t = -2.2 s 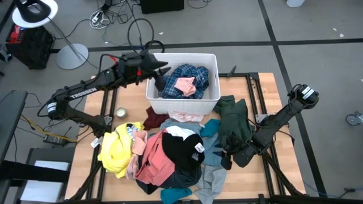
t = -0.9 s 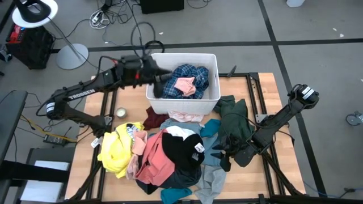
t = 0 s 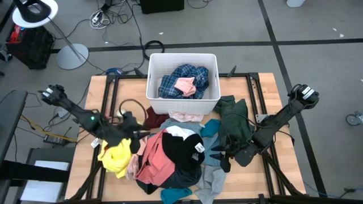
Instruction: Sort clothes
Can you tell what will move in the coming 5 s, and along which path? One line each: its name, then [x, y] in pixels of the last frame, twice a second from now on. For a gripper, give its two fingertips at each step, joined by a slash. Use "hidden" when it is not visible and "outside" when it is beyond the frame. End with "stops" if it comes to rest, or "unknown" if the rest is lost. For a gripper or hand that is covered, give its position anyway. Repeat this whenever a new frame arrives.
coral pink garment: [155, 159] [155, 159] [155, 159] [155, 159] [155, 145] [157, 107] [165, 72] [175, 80] [181, 86] stops
robot's left gripper: [149, 128]/[151, 133] [150, 139]/[152, 143] [152, 144]/[154, 148] [153, 146]/[153, 146] [149, 128]/[149, 129] [151, 87]/[151, 87] [155, 50]/[155, 50] [181, 70]/[181, 70] [180, 80]/[182, 83] [176, 85]/[178, 89] [164, 118]/[165, 123]

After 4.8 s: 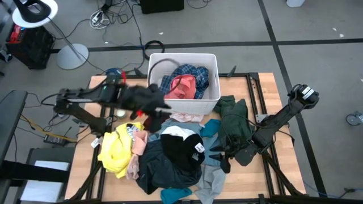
dark green garment: [233, 121] [233, 121] [233, 121] [233, 121] [232, 121] [232, 121] [231, 118] [230, 108] [218, 90] [198, 72] [189, 71]
robot's left gripper: [170, 108]/[171, 114] [156, 123]/[157, 128] [153, 126]/[154, 131] [153, 126]/[154, 131] [153, 126]/[154, 131] [158, 126]/[159, 131] [162, 125]/[162, 130] [162, 124]/[162, 129] [160, 132]/[160, 136] [160, 133]/[159, 138] [161, 130]/[161, 135]
robot's right gripper: [209, 156]/[210, 151] [210, 158]/[211, 152] [222, 139]/[225, 134] [231, 130]/[236, 126] [226, 125]/[234, 121] [228, 124]/[229, 123] [230, 118]/[230, 117] [231, 94]/[232, 93] [221, 66]/[221, 66] [205, 33]/[205, 32] [190, 33]/[190, 33]

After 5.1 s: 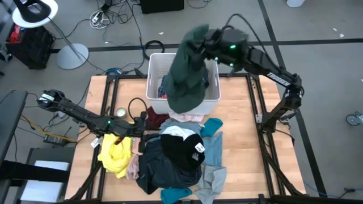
dark green garment: [187, 71] [186, 82] [189, 86] [192, 85] stops
robot's left gripper: [161, 130]/[161, 135] [160, 129]/[160, 134] [159, 129]/[159, 134] [159, 129]/[159, 134] [159, 129]/[159, 134] [160, 128]/[160, 133] [159, 132]/[159, 137] [162, 137]/[161, 142] [170, 142]/[170, 146] [172, 133]/[172, 133] [172, 126]/[172, 126]
robot's right gripper: [189, 44]/[189, 43] [188, 78]/[188, 78] [194, 90]/[196, 88] [198, 88]/[203, 83] [210, 76]/[214, 70] [216, 105]/[220, 99] [220, 123]/[224, 118] [215, 130]/[219, 125] stops

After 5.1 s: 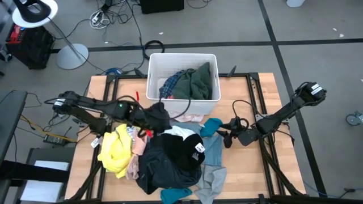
black garment with white tag: [183, 150] [183, 150] [183, 150] [183, 150] [183, 150] [184, 150] [185, 151] [185, 148] [176, 123] [165, 84] [164, 76]
robot's left gripper: [172, 128]/[172, 129] [174, 134]/[174, 137] [171, 137]/[171, 143] [170, 144]/[170, 149] [173, 143]/[173, 143] [173, 146]/[173, 149] [172, 151]/[172, 156] [172, 146]/[172, 146] [171, 109]/[171, 109] [159, 55]/[159, 55] [168, 70]/[168, 71]

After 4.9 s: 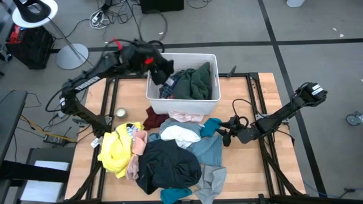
black garment with white tag: [163, 71] [167, 88] [167, 88] [167, 88] [167, 88] [167, 88] [167, 88] [167, 88] [167, 88] [167, 88] hidden
white cloth: [180, 135] [180, 135] [180, 135] [180, 135] [180, 136] [180, 136] [182, 117] [183, 83] [179, 86] [176, 88] [174, 89]
robot's left gripper: [163, 62]/[163, 62] [165, 83]/[168, 87] [169, 75]/[172, 81] [178, 104]/[179, 111] [187, 126]/[187, 133] [186, 136]/[186, 140] [187, 120]/[187, 120] [177, 62]/[177, 62] [171, 56]/[171, 56] [178, 83]/[178, 83] [181, 86]/[181, 86]

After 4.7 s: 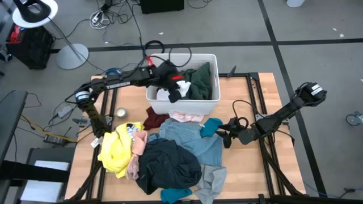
dark navy garment: [168, 166] [168, 166] [168, 166] [168, 166] [168, 166] [168, 166] [168, 166] [168, 166] [168, 166] [168, 163] [168, 147]
robot's left gripper: [179, 87]/[179, 87] [179, 81]/[179, 81] [175, 80]/[176, 81] [173, 80]/[176, 84] [166, 88]/[168, 94] [152, 108]/[153, 114] [147, 118]/[147, 123] [147, 119]/[148, 124] [147, 124]/[147, 130] stops
robot's right gripper: [215, 132]/[218, 127] [215, 132]/[218, 127] [215, 131]/[218, 126] [215, 131]/[218, 126] [215, 134]/[217, 129] [212, 135]/[213, 130] [205, 139]/[206, 133] [187, 143]/[187, 136] [177, 149]/[177, 141] [172, 155]/[172, 143] [171, 139]/[171, 138]

